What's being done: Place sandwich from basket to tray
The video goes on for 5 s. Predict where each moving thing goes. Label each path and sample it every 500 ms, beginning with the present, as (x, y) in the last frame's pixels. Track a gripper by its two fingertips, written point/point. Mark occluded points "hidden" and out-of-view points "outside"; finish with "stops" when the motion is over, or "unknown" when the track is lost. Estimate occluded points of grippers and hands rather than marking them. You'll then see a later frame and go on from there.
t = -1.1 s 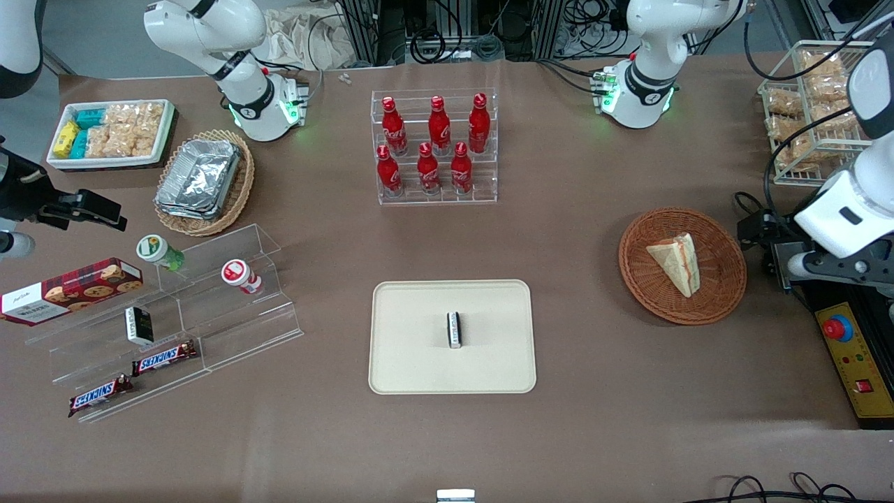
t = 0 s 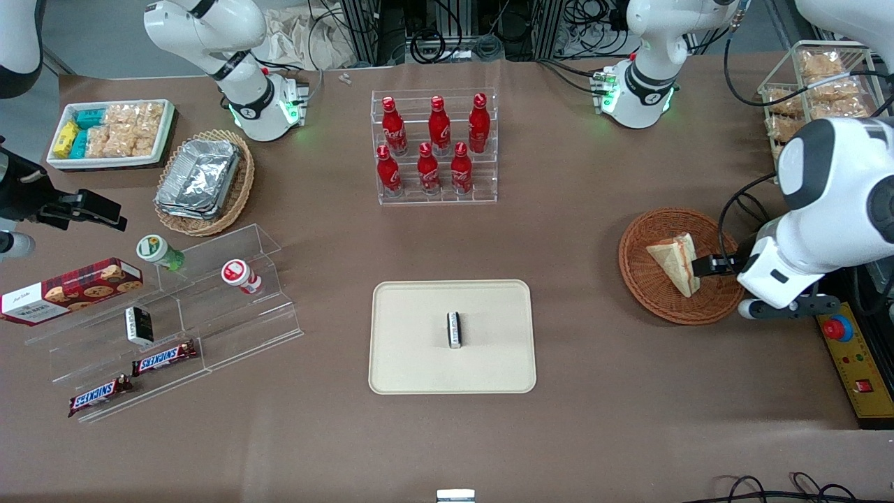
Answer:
triangular sandwich: (676, 263) (676, 263) (676, 263) (676, 263) (676, 263) (676, 263) (676, 263) (676, 263) (686, 263) (702, 264) (706, 264)
gripper: (699, 274)/(748, 269) (689, 278)/(727, 262) (672, 275)/(705, 255) (667, 274)/(699, 255) (662, 272)/(693, 253) (662, 272)/(692, 253) (675, 269)/(707, 248) (670, 269)/(697, 247) (671, 271)/(682, 258) (693, 268)/(701, 261) (721, 262)/(732, 258)

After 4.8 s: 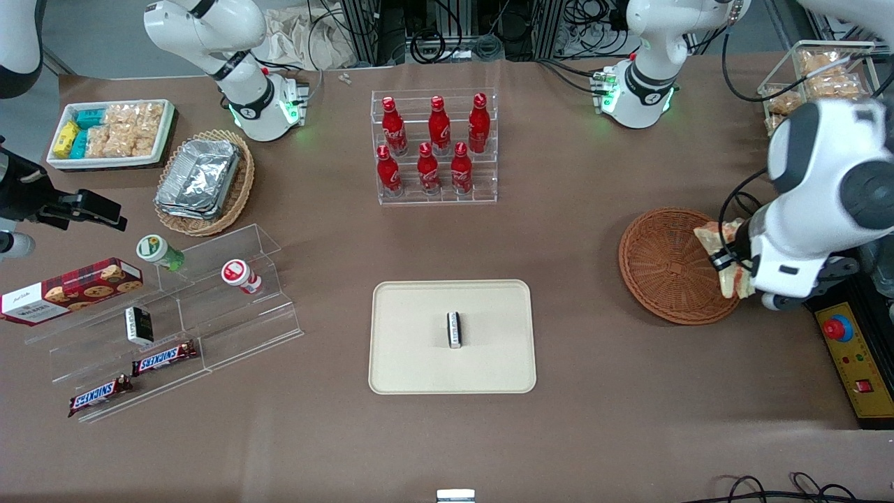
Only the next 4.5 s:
triangular sandwich: (726, 257) (669, 276) (548, 319) (530, 328) hidden hidden hidden (518, 331) stops
gripper: (723, 258)/(733, 253) (659, 275)/(670, 273) (546, 315)/(556, 314) (526, 336)/(534, 335) (514, 332)/(522, 332) (503, 333)/(532, 329) (500, 349)/(539, 342) (544, 350)/(589, 337) (657, 330)/(700, 310) (720, 286)/(768, 274)

